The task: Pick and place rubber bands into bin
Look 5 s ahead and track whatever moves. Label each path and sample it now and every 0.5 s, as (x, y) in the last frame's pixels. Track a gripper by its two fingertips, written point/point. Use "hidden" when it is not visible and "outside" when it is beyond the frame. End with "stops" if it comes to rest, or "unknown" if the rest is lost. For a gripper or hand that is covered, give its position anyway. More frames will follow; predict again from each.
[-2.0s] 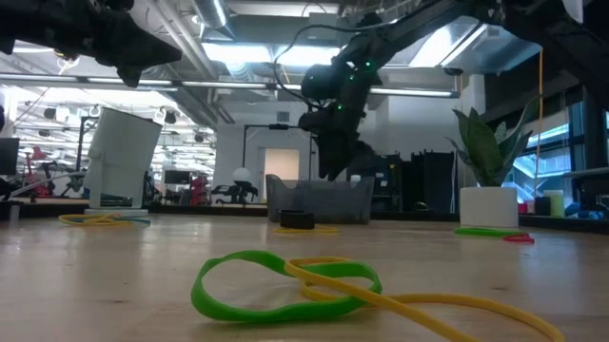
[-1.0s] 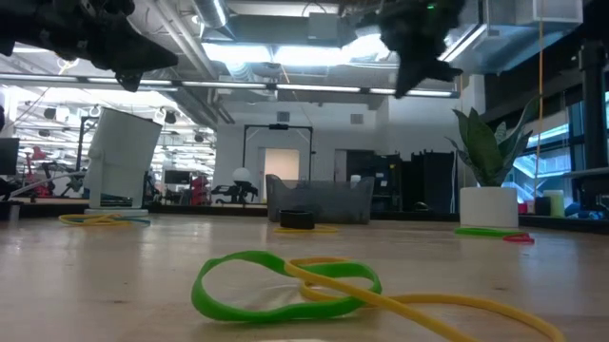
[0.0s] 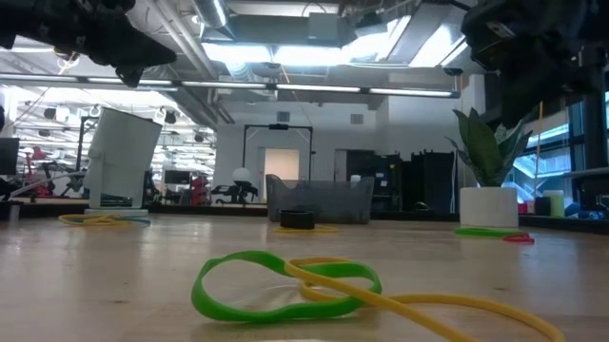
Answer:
robot's left gripper: (175, 59)/(175, 59) (132, 130)/(132, 130) (118, 180)/(115, 180) (146, 204)/(145, 204) (143, 230)/(142, 231) (139, 230)/(141, 231) (137, 230)/(137, 230) (163, 177)/(163, 178) (163, 174)/(165, 175) (144, 207)/(149, 208) (130, 223)/(134, 225)
robot's right gripper: (506, 128)/(506, 128) (491, 127)/(492, 127) (491, 127)/(491, 127) (489, 127)/(490, 127) (489, 126)/(489, 126) (487, 126)/(487, 126) (487, 126)/(487, 126) (484, 124)/(484, 124) (478, 121)/(478, 121) (470, 116)/(470, 116) (470, 116)/(470, 116)

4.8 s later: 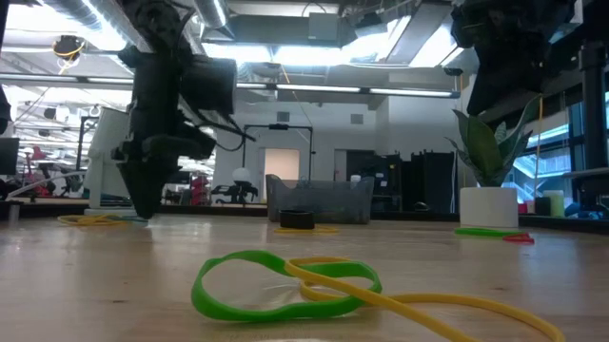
blue rubber band: (125, 219) (128, 219) (171, 170) (214, 120) (282, 93) (311, 158) hidden hidden hidden hidden hidden
robot's left gripper: (142, 216)/(146, 218) (130, 226)/(131, 227) (143, 186)/(144, 186) (220, 112)/(220, 112) (289, 58)/(289, 58) (309, 127)/(309, 127) (305, 187)/(305, 188) (300, 184)/(301, 186) (315, 147)/(318, 144) (287, 130)/(287, 130) (208, 99)/(208, 99)
robot's right gripper: (470, 116)/(470, 116) (470, 116)/(470, 116) (469, 116)/(469, 116) (469, 116)/(469, 116) (460, 110)/(461, 111) (446, 111)/(446, 111) (441, 115)/(442, 116) (443, 117)/(443, 117) (442, 116)/(442, 117) (442, 116)/(442, 116) (404, 79)/(405, 79)

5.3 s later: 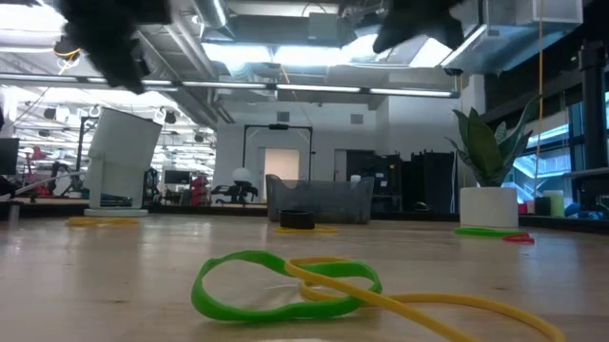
wide green rubber band: (285, 286) (285, 286) (285, 286) (285, 286) (285, 286) (285, 286) (282, 276) (292, 221) (327, 136) (329, 105) (319, 103)
long yellow rubber band: (419, 302) (419, 302) (419, 302) (419, 302) (419, 302) (418, 302) (397, 265) (327, 103) (335, 50) (332, 21) (322, 23)
robot's left gripper: (141, 92)/(141, 92) (72, 83)/(72, 82) (46, 76)/(46, 76) (51, 76)/(51, 76) (59, 77)/(59, 77) stops
robot's right gripper: (374, 53)/(374, 53) (348, 40)/(348, 40) (335, 100)/(351, 113) (322, 281)/(351, 278) (272, 262)/(302, 261) (283, 321)/(312, 313) (300, 276)/(302, 276) (278, 21)/(279, 21) outside outside outside

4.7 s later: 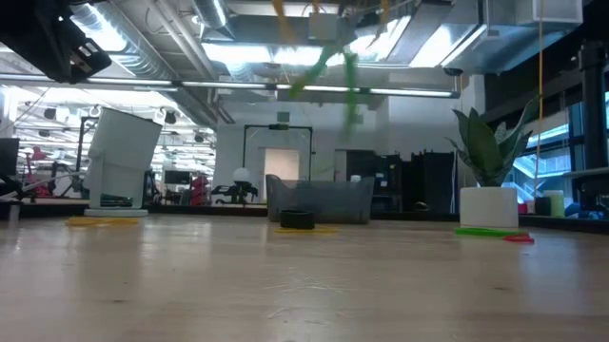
wide green rubber band: (323, 106) (317, 101) (288, 155) (258, 214) (229, 264) (217, 266) stops
long yellow rubber band: (328, 17) (319, 26) (296, 93) (271, 164) (233, 231) (154, 255) (154, 255) (153, 257) (153, 256) (154, 256) (155, 249)
robot's right gripper: outside outside outside outside outside (258, 6)/(260, 8) (109, 121)/(135, 131) (101, 291)/(124, 283) (84, 252)/(85, 252) (84, 262)/(108, 257) (129, 296)/(132, 295)

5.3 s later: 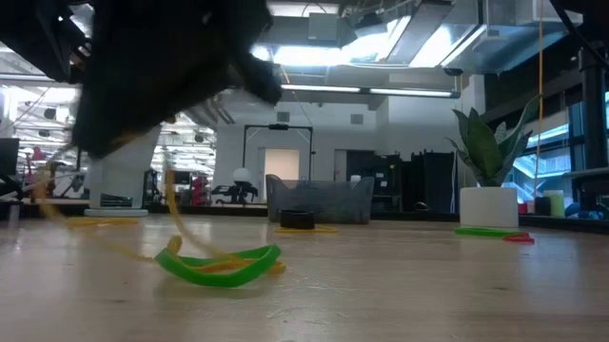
long yellow rubber band: (152, 214) (198, 128) (255, 46) (321, 23) (318, 112) (310, 175) (324, 207) hidden hidden hidden hidden
robot's left gripper: (58, 77)/(58, 77) (58, 78)/(58, 78) (58, 78)/(58, 78) (102, 66)/(101, 66) (169, 95)/(169, 95) (181, 108)/(181, 107) stops
robot's right gripper: (86, 166)/(87, 166) (207, 32)/(207, 32) outside (312, 35)/(312, 35) (315, 100)/(315, 100) (310, 159)/(310, 159) (318, 210)/(318, 210) (318, 188)/(322, 189) (316, 168)/(322, 172) (312, 167)/(321, 171) (328, 175)/(336, 177)

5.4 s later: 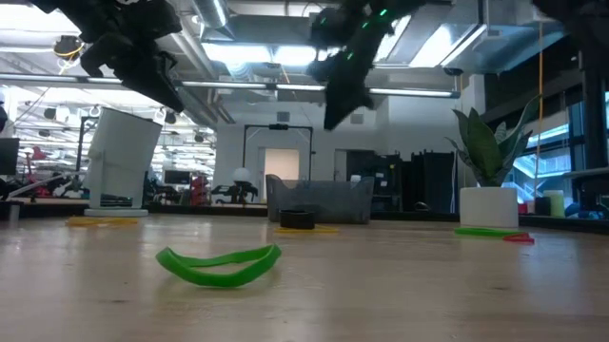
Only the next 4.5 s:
wide black rubber band: (297, 219) (297, 219) (297, 219) (297, 219) (297, 219) (297, 219) (297, 175) (298, 127) (297, 112) (299, 167)
robot's left gripper: (182, 110)/(182, 110) (228, 104)/(228, 104) (294, 144)/(294, 144) (310, 191)/(308, 194) (291, 200)/(288, 203) (289, 204)/(287, 206) (285, 225)/(284, 226) (295, 153)/(295, 153) (307, 106)/(307, 106) (307, 179)/(307, 179)
robot's right gripper: (325, 131)/(327, 132) (392, 88)/(392, 88) (466, 120)/(466, 121) (475, 119)/(475, 120) (475, 118)/(475, 119) (475, 118)/(475, 119) (475, 118)/(475, 119) (475, 118)/(475, 119) (475, 118)/(474, 119) (468, 116)/(468, 117)

